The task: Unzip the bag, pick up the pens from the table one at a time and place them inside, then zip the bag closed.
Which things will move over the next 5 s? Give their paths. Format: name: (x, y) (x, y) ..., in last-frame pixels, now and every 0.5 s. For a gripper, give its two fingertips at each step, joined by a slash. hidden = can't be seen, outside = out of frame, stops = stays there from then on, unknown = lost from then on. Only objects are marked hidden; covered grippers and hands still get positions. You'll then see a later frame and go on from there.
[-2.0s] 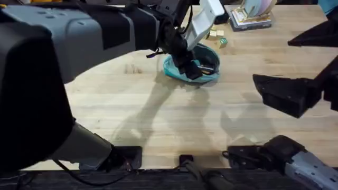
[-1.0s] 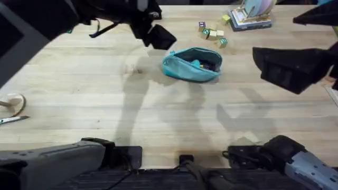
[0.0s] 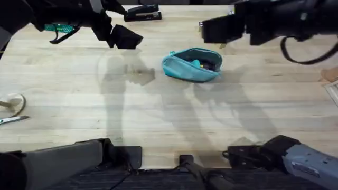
robot's left gripper: (128, 13)/(143, 35) (139, 25)/(146, 50) (148, 36)/(152, 58) stops
robot's right gripper: (203, 29)/(233, 22) (199, 23)/(227, 30) (182, 7)/(210, 15) (158, 33)/(183, 32) (157, 41)/(181, 40) (158, 49)/(180, 47) (158, 50)/(180, 49) (164, 53)/(175, 53) (170, 54)/(170, 54) (170, 39)/(171, 39) (171, 37)/(172, 37)

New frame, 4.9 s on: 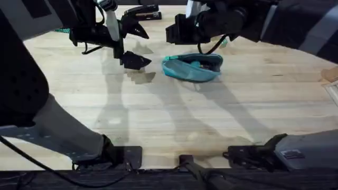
robot's right gripper: (171, 39)/(171, 39) (162, 44)/(188, 34) (156, 66)/(176, 40) (160, 70)/(179, 45) (154, 71)/(172, 49) (157, 62)/(177, 45) (160, 68)/(174, 50) (161, 69)/(172, 54) (165, 62)/(171, 55) (169, 57)/(169, 57) (170, 53)/(170, 53)

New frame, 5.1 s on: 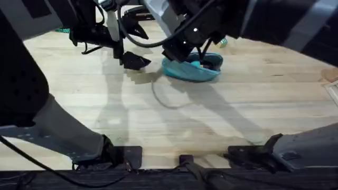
robot's left gripper: (149, 38)/(152, 59) (161, 40)/(163, 62) (170, 46)/(170, 67) (173, 49)/(173, 68) (173, 58)/(173, 58) (173, 58)/(173, 58) (174, 58)/(174, 58) (175, 59)/(175, 59) (175, 59)/(175, 59) (175, 59)/(175, 59) (175, 49)/(174, 68)
robot's right gripper: (171, 51)/(171, 51) (173, 50)/(173, 50) (173, 50)/(173, 50) (173, 50)/(173, 50) (173, 50)/(173, 50) (197, 58)/(197, 58) (235, 58)/(235, 58) (239, 72)/(239, 72) (236, 74)/(251, 72) (241, 66)/(267, 62) (247, 66)/(276, 59)

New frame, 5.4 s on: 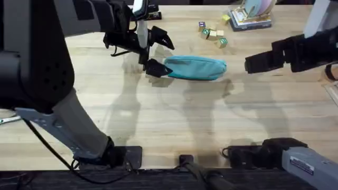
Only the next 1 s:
robot's left gripper: (174, 49)/(174, 69) (167, 36)/(168, 58) (150, 25)/(159, 47)

